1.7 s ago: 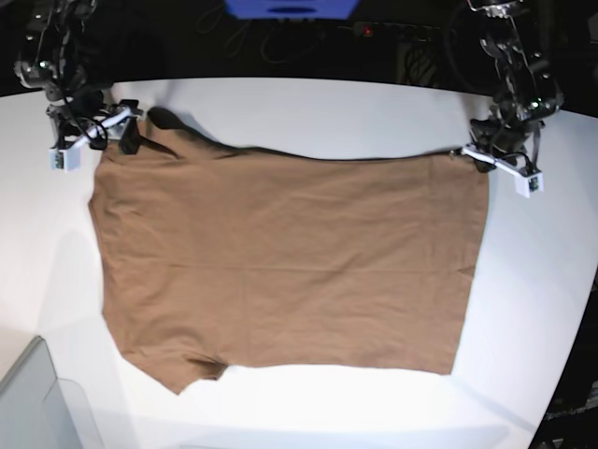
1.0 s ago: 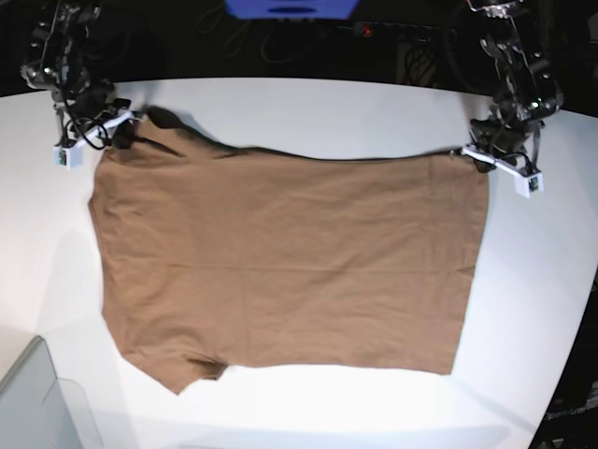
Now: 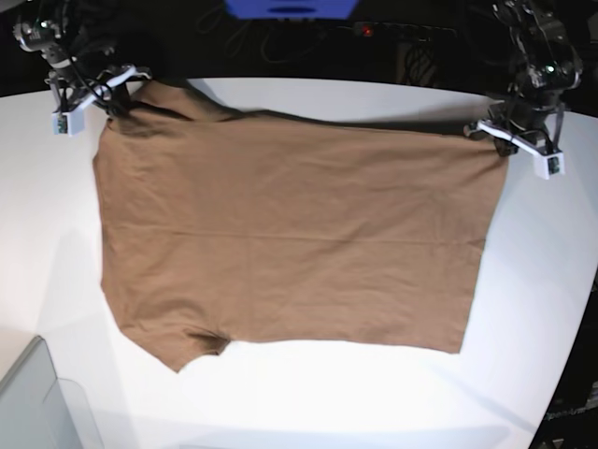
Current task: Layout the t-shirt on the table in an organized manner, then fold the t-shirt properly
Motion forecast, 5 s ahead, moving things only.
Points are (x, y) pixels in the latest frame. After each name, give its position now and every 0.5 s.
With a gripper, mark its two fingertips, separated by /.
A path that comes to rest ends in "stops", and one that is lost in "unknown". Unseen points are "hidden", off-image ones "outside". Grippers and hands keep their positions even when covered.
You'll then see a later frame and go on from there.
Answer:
brown t-shirt: (284, 228) (281, 236) (278, 244) (276, 250) (278, 253) stops
robot's left gripper: (501, 151)/(500, 152) (493, 143)/(492, 143) (497, 179)/(495, 179) (490, 214)/(489, 214) (482, 221)/(481, 221) (485, 229)/(484, 230) (483, 224)/(478, 225) (507, 231)/(478, 237) (490, 206)/(463, 213) (476, 207)/(474, 208) (476, 207)/(473, 208)
robot's right gripper: (126, 110)/(124, 110) (111, 106)/(110, 106) (110, 143)/(109, 143) (110, 179)/(108, 179) (128, 216)/(126, 216) (121, 218)/(120, 217) (131, 217)/(122, 216) (111, 202)/(89, 196) (104, 189)/(82, 183) (98, 184)/(77, 178) (102, 184)/(82, 176)

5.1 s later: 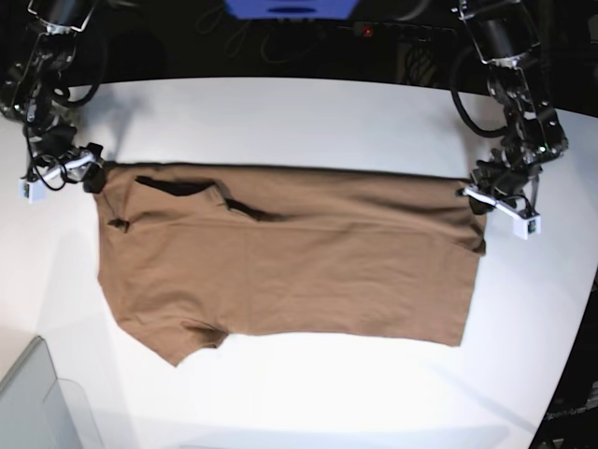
brown t-shirt: (280, 254) (277, 235) (282, 190) stops
robot's left gripper: (476, 207)/(473, 207) (476, 183)/(474, 183) (482, 131)/(479, 132) (481, 132)/(479, 132) (489, 132)/(475, 133) (511, 151)/(491, 153) (518, 189)/(498, 192) (529, 213)/(509, 217) (545, 227)/(526, 233) (533, 267)/(517, 273) (482, 281)/(465, 285)
robot's right gripper: (99, 184)/(80, 176) (87, 155)/(85, 155) (86, 123)/(84, 123) (100, 102)/(96, 102) (80, 118)/(62, 116) (79, 131)/(60, 129) (84, 200)/(64, 199) (132, 276)/(108, 274) (144, 273)/(122, 269) (144, 267)/(132, 267) (141, 266)/(139, 266)

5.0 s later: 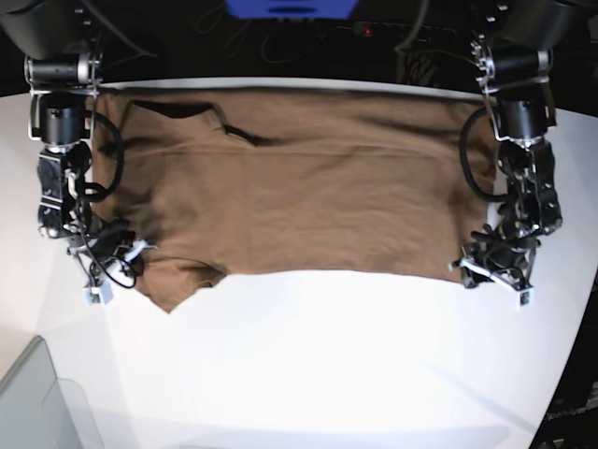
brown t-shirt: (282, 186) (282, 186) (282, 186) (282, 185) (277, 182) (281, 171) (284, 150) (289, 139) (289, 136) (280, 134) (269, 134)
robot's left gripper: (482, 281)/(465, 285) (481, 272)/(464, 276) (478, 275)/(461, 278) (460, 272)/(459, 272) (465, 269)/(464, 269) (488, 253)/(486, 253) (486, 219)/(485, 219) (510, 192)/(509, 192) (500, 158)/(498, 158) (485, 153)/(484, 153) (497, 151)/(467, 151)
robot's right gripper: (141, 266)/(139, 266) (141, 266)/(139, 266) (145, 267)/(143, 267) (145, 267)/(143, 267) (119, 264)/(116, 265) (107, 238)/(105, 238) (111, 200)/(109, 200) (114, 169)/(111, 170) (118, 151)/(116, 151) (124, 150)/(109, 152) (86, 161)/(66, 159)

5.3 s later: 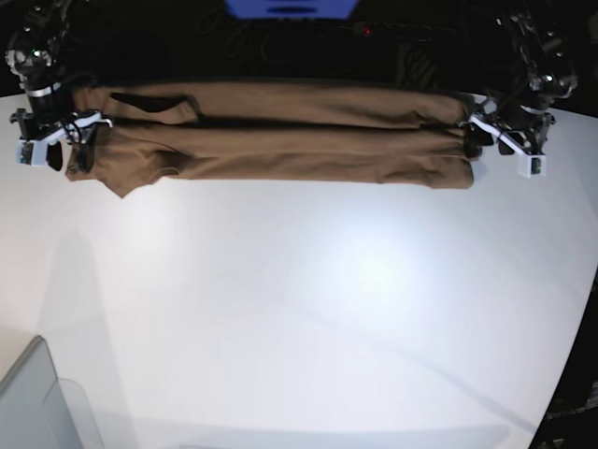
robot's right gripper: (87, 168)/(62, 165) (126, 203)/(101, 203) (125, 190)/(103, 189) (112, 189)/(111, 189) (127, 196)/(103, 196) (125, 190)/(102, 190) (114, 189)/(112, 189) (117, 193)/(107, 193) (128, 195)/(108, 195) (136, 195)/(124, 195) (115, 198)/(114, 198)

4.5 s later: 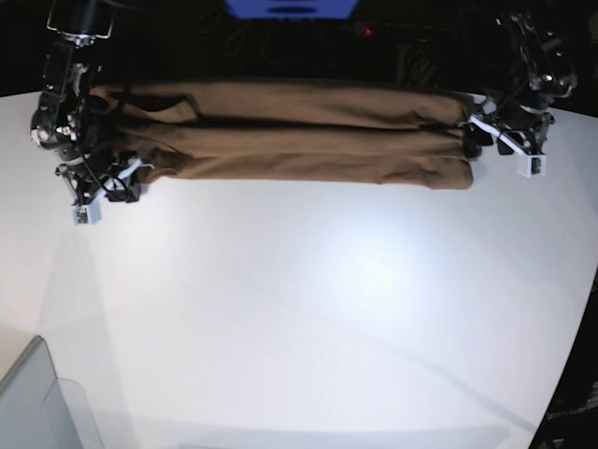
robot's left gripper: (496, 151)/(467, 152) (496, 151)/(467, 152) (495, 151)/(466, 152) (493, 151)/(464, 152) (493, 151)/(464, 152) (493, 151)/(463, 152) (493, 152)/(463, 153) (492, 163)/(462, 164) (478, 158)/(449, 160) (474, 150)/(447, 154) (452, 156)/(448, 156)
robot's right gripper: (136, 195)/(124, 195) (115, 198)/(114, 198) (127, 192)/(111, 192) (125, 188)/(107, 188) (115, 189)/(114, 189) (95, 175)/(94, 175) (102, 147)/(101, 147) (105, 148)/(104, 148) (106, 150)/(105, 150) (116, 153)/(114, 153) (116, 153)/(115, 153)

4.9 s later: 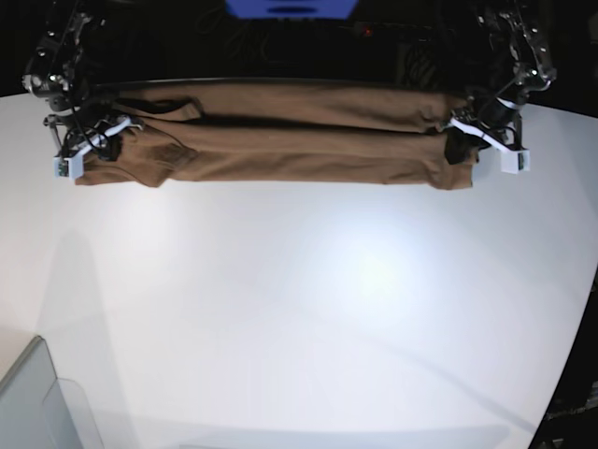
brown t-shirt: (274, 134) (292, 141) (311, 149) (308, 153) (286, 153) (283, 154) stops
robot's left gripper: (451, 154)/(448, 154) (495, 162)/(491, 163) (522, 177)/(518, 178) (410, 178)/(405, 177) (333, 183)/(328, 183) (327, 191)/(322, 191) (305, 183)/(300, 183) (296, 184)/(277, 180) (305, 188)/(281, 182) (323, 161)/(323, 161) (264, 140)/(264, 140)
robot's right gripper: (116, 153)/(114, 153) (151, 167)/(150, 167) (183, 179)/(182, 179) (195, 178)/(194, 178) stops

